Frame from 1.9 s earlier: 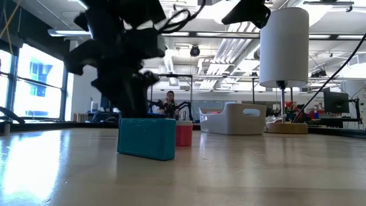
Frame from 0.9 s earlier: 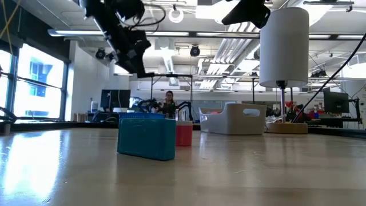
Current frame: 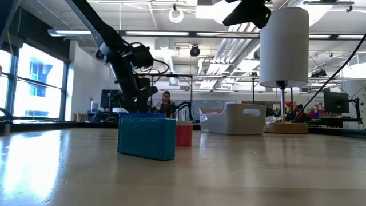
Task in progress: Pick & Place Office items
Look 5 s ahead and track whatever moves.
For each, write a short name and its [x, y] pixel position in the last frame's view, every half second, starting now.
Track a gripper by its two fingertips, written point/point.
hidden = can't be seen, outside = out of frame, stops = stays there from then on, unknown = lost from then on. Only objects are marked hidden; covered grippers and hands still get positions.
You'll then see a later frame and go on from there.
red charger plug: [183, 133] [183, 133] [183, 133] [183, 133] [183, 133] [183, 133] [183, 133] [183, 133] [183, 133] [184, 131] [186, 119]
robot's left gripper: [137, 116]/[144, 116] [137, 116]/[145, 116] [150, 87]/[155, 85] [156, 78]/[157, 73] [163, 72]/[160, 59] [167, 91]/[150, 83] [178, 125]/[158, 127] [185, 128]/[165, 131] [188, 131]/[169, 135] [187, 131]/[173, 136] [185, 132]/[179, 134]

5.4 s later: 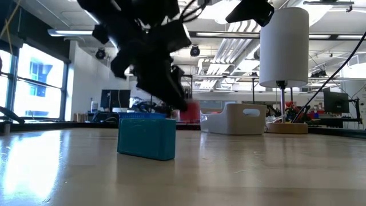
red charger plug: [189, 110] [189, 75] [189, 39] [189, 3] [188, 5] [186, 6] [186, 8] [187, 10] [188, 10] stops
robot's left gripper: [188, 111]/[184, 111] [187, 20]/[186, 12] [188, 6]/outside [188, 4]/outside [187, 6]/outside [187, 7]/[187, 0] [188, 6]/outside [190, 9]/[190, 3] [190, 9]/[190, 2] stops
robot's right gripper: outside/[228, 21] outside/[226, 19] outside/[209, 11] [201, 3]/[203, 19] [188, 17]/[191, 29] outside/[185, 16] [181, 4]/[182, 21] [178, 8]/[179, 25] [179, 13]/[179, 21] [181, 15]/[181, 23] [184, 22]/[184, 29]

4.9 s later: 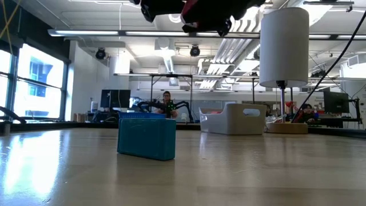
red charger plug: [190, 10] hidden hidden hidden hidden hidden hidden hidden [248, 116] stops
robot's left gripper: [190, 10]/outside [189, 16]/outside [179, 32]/[178, 11] [172, 39]/[167, 17] [172, 54]/[167, 36] [172, 56]/[165, 38] [172, 56]/[165, 37] [172, 56]/[165, 37] [171, 56]/[164, 37] [146, 57]/[116, 35] [138, 100]/[95, 96]
robot's right gripper: [184, 21]/[184, 28] [197, 40]/[197, 46] [236, 64]/[238, 65] [242, 94]/[247, 94] [244, 103]/[249, 103] [245, 111]/[250, 111] [246, 111]/[251, 111] [242, 110]/[249, 111] [234, 102]/[243, 103] [229, 71]/[236, 76] [222, 56]/[227, 65]

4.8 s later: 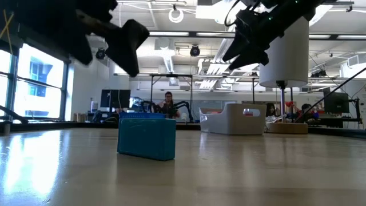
teal box: [146, 138] [146, 138] [146, 138] [148, 138] [159, 117] [181, 66] [166, 74] [139, 104] [138, 114] [138, 116] [137, 117]
robot's left gripper: [137, 73]/[96, 61] [142, 118]/[99, 109] [149, 130]/[112, 127] [138, 131]/[122, 130] [131, 129]/[125, 129] [167, 68]/[165, 66] [160, 70]/[161, 71] [136, 96]/[138, 96] [133, 108]/[136, 109] stops
robot's right gripper: [223, 61]/[229, 69] [221, 50]/[225, 60] [219, 44]/[223, 55] [217, 42]/[222, 53] [219, 40]/[223, 52] [236, 44]/[238, 57] [243, 37]/[244, 50] [243, 37]/[244, 50] stops

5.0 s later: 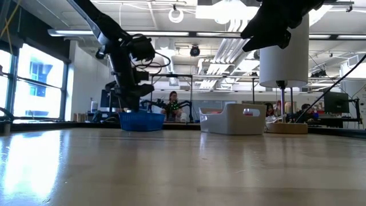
robot's left gripper: [133, 108]/[136, 109] [132, 109]/[135, 110] [132, 109]/[135, 110] [131, 110]/[137, 112] [133, 98]/[140, 99] [116, 95]/[122, 95] [113, 95]/[114, 95] [115, 75]/[115, 75] [120, 32]/[120, 32] [115, 46]/[115, 46] [111, 63]/[111, 63]
robot's right gripper: [241, 39]/[243, 51] [241, 39]/[243, 51] [241, 39]/[243, 51] [241, 39]/[243, 51] [241, 39]/[243, 51] [234, 22]/[234, 37] [237, 14]/[236, 19] [249, 9]/[249, 9] [280, 5]/[280, 5] [302, 20]/[302, 20] [310, 47]/[310, 47]

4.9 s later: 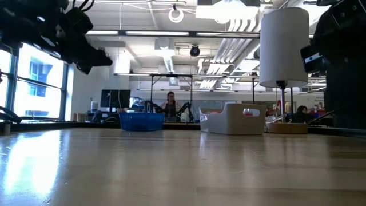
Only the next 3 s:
robot's left gripper: [112, 60]/[112, 60] [104, 57]/[104, 57] [95, 52]/[95, 52] [85, 55]/[85, 55] [86, 60]/[86, 60] [87, 63]/[87, 63] [89, 62]/[89, 62]
robot's right gripper: [313, 42]/[313, 42] [308, 66]/[308, 66] [302, 59]/[302, 59] [302, 66]/[302, 66] [303, 69]/[303, 69] [303, 78]/[303, 78] [304, 82]/[304, 82]

